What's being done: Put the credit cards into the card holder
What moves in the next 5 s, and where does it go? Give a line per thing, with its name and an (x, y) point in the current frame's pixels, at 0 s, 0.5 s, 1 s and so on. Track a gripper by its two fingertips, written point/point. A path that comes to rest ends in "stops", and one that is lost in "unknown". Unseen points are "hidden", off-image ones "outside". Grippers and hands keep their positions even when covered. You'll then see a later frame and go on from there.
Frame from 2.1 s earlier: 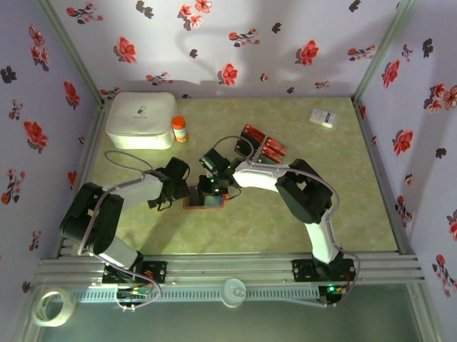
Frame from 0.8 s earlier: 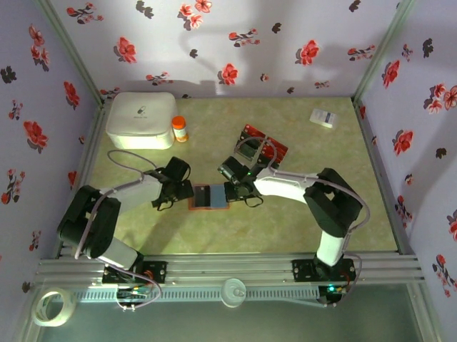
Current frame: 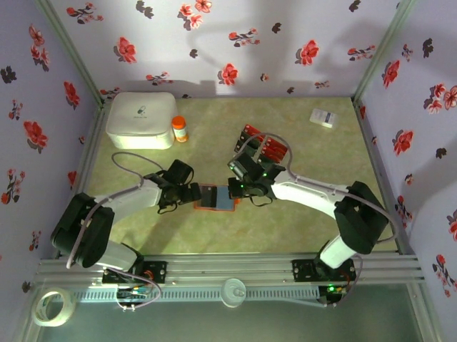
robot's left gripper: (171, 201)/(195, 195) (169, 204)/(193, 198) (169, 204)/(193, 198) (169, 204)/(193, 198) (169, 204)/(193, 198) (169, 204)/(193, 198) (169, 204)/(193, 198) (168, 202)/(192, 197) (165, 193)/(189, 185) (191, 188)/(215, 184) (193, 196)/(217, 193)
robot's right gripper: (234, 190)/(234, 190) (218, 196)/(218, 196) (213, 196)/(214, 196) (210, 197)/(210, 197) (212, 190)/(213, 190) (214, 196)/(214, 196) (212, 197)/(213, 197) (213, 195)/(214, 195) (233, 183)/(235, 183) (233, 188)/(234, 188) (230, 186)/(230, 186)

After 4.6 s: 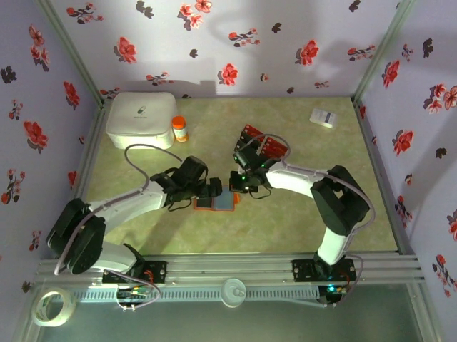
robot's left gripper: (193, 191)/(217, 187) (193, 197)/(217, 194) (193, 199)/(217, 197) (194, 199)/(216, 198) (194, 199)/(213, 198) (194, 199)/(211, 198) (194, 199)/(211, 198) (194, 199)/(211, 198) (194, 199)/(213, 198) (184, 194)/(208, 191) (167, 189)/(190, 182)
robot's right gripper: (232, 188)/(233, 188) (230, 187)/(230, 187) (226, 189)/(226, 189) (224, 188)/(224, 188) (222, 185)/(227, 187) (219, 186)/(226, 188) (217, 187)/(226, 189) (218, 188)/(227, 191) (215, 188)/(223, 190) (204, 182)/(214, 185) (194, 188)/(203, 191)

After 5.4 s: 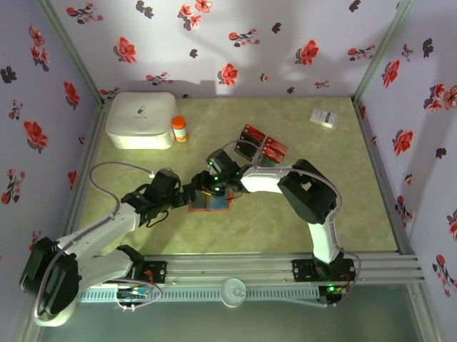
robot's left gripper: (166, 198)/(190, 192) (171, 202)/(195, 196) (172, 204)/(195, 198) (172, 203)/(196, 198) (174, 203)/(197, 198) stops
robot's right gripper: (193, 187)/(202, 191) (197, 185)/(206, 188) (214, 179)/(224, 182) (234, 197)/(242, 197) (243, 199)/(246, 199) (252, 172)/(263, 171) (262, 163)/(269, 159) (269, 161)/(274, 157) (268, 163)/(273, 159) (269, 163)/(271, 161) (267, 162)/(267, 161)

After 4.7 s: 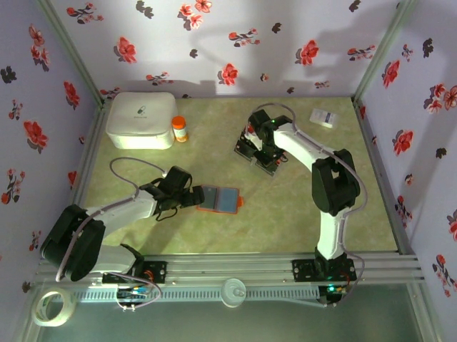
black credit card: (267, 165) (260, 167) (253, 169) (245, 173) (235, 180) (225, 187) (222, 189) (221, 191) (220, 194) (220, 198) (221, 199)
robot's left gripper: (175, 201)/(199, 196) (176, 200)/(199, 195) (180, 191)/(205, 189) (183, 191)/(208, 193) (179, 195)/(204, 197) (176, 199)/(201, 201) stops
robot's right gripper: (269, 162)/(270, 161) (265, 159)/(265, 159) (258, 161)/(259, 161) (247, 183)/(248, 183) (234, 187)/(235, 187) (229, 190)/(229, 190) (227, 193)/(227, 193) (225, 193)/(225, 194) (227, 197)/(227, 197) (226, 201)/(226, 201) (226, 201)/(227, 201)

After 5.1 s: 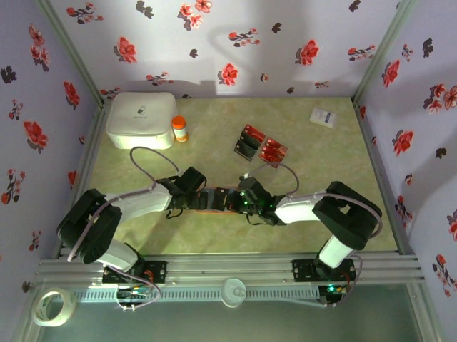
black credit card: (221, 199) (219, 199) (218, 200) (213, 200) (212, 200) (212, 200) (210, 200) (208, 200) stops
robot's right gripper: (226, 201)/(227, 201) (225, 202)/(225, 202) (224, 203)/(224, 203) (220, 202)/(220, 202) (222, 198)/(228, 199) (221, 196)/(222, 196) (218, 199)/(218, 199) (214, 198)/(215, 198) (217, 195)/(217, 195) (215, 202)/(216, 202) (213, 203)/(214, 203)

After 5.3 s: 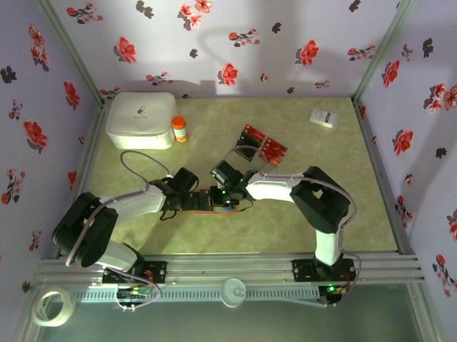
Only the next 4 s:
robot's left gripper: (168, 203)/(193, 202) (168, 203)/(193, 201) (166, 196)/(191, 194) (165, 196)/(190, 194) (165, 196)/(190, 194) (177, 192)/(202, 189) (188, 196)/(212, 195) (191, 197)/(216, 196) (193, 197)/(217, 197)
robot's right gripper: (213, 203)/(213, 203) (214, 200)/(214, 200) (218, 194)/(218, 194) (215, 196)/(215, 196) (213, 196)/(214, 196) (226, 185)/(226, 185) (228, 185)/(229, 185) (230, 192)/(230, 192) (227, 192)/(227, 192)

